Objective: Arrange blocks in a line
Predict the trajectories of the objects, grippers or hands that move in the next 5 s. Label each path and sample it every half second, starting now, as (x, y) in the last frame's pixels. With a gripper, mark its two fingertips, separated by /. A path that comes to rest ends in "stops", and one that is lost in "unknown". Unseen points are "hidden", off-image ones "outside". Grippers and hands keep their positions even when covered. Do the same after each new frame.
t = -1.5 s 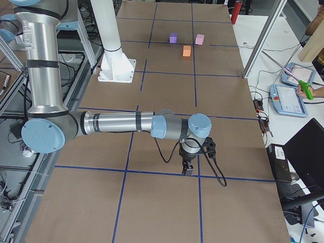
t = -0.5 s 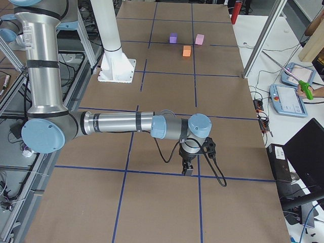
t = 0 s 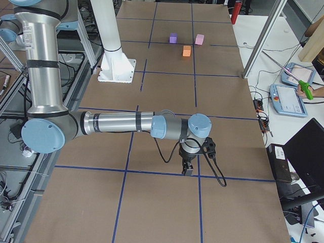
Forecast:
orange block: (187, 51) (187, 51) (187, 51) (187, 51) (187, 51) (187, 49) (188, 45) (189, 40) (190, 35) (192, 28) (193, 22)
right gripper: outside outside outside (188, 48)/(188, 43) (187, 51)/(188, 46) (187, 50)/(188, 46) (188, 46)/(188, 42) (189, 42)/(189, 38) (190, 37)/(190, 33) (192, 31)/(192, 26) (193, 24)/(193, 20)

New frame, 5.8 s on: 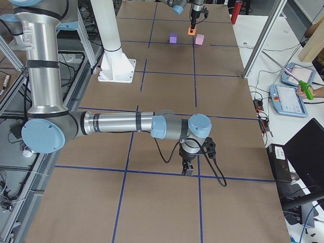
orange block: (192, 30) (191, 33) (190, 35) (190, 36) (189, 37) stops
right gripper: (191, 32)/(192, 28) (191, 35)/(191, 31) (190, 38)/(191, 33) (190, 39)/(190, 34) (189, 39)/(189, 35) (188, 40)/(189, 35) (188, 40)/(189, 35) outside outside outside outside

